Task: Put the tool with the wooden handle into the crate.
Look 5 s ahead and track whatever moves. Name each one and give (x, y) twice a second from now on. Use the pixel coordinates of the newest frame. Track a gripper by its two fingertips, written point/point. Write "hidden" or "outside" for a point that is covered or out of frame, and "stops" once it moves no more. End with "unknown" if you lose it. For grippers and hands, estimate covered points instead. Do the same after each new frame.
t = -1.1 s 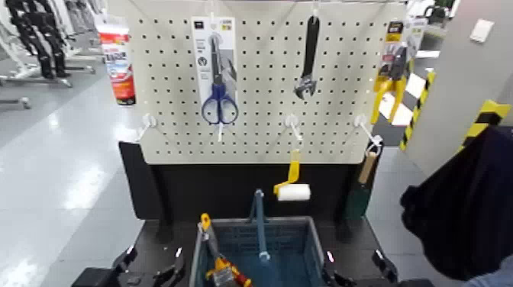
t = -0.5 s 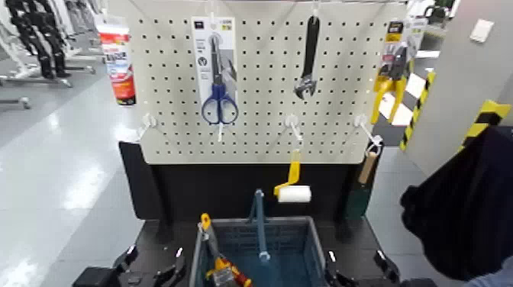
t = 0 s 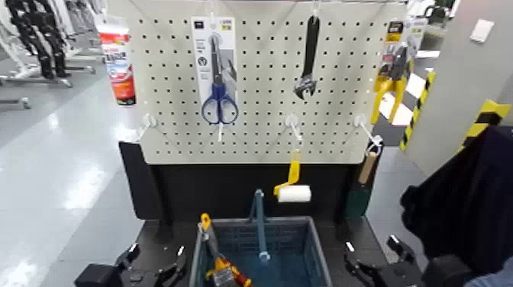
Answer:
right gripper: (347, 244)/(391, 236) (371, 229)/(412, 219) (385, 217)/(421, 204) (390, 207)/(421, 191) (380, 199)/(407, 181) (370, 193)/(393, 175) (364, 190)/(385, 171) (360, 185)/(379, 169) (357, 179)/(371, 172) (356, 177)/(369, 172) (352, 175)/(366, 170)

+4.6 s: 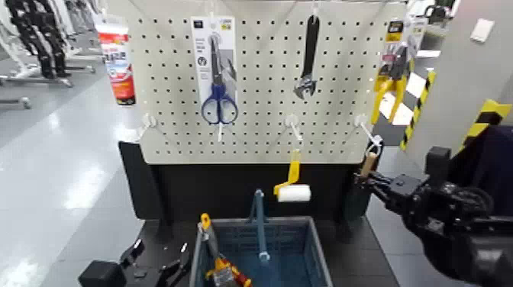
green trowel with wooden handle: (359, 187) (354, 185) (349, 180) (342, 177) (327, 180) (307, 197) (292, 219) (286, 234) (283, 245) (280, 263) (278, 277)
right gripper: (356, 176)/(369, 172) (351, 174)/(365, 170) (347, 170)/(360, 164) (339, 168)/(354, 162) (324, 171)/(340, 166) (304, 186)/(319, 182) (289, 207)/(304, 204) (283, 222)/(298, 219) (281, 228)/(297, 222) (284, 231)/(303, 218) (288, 232)/(312, 212)

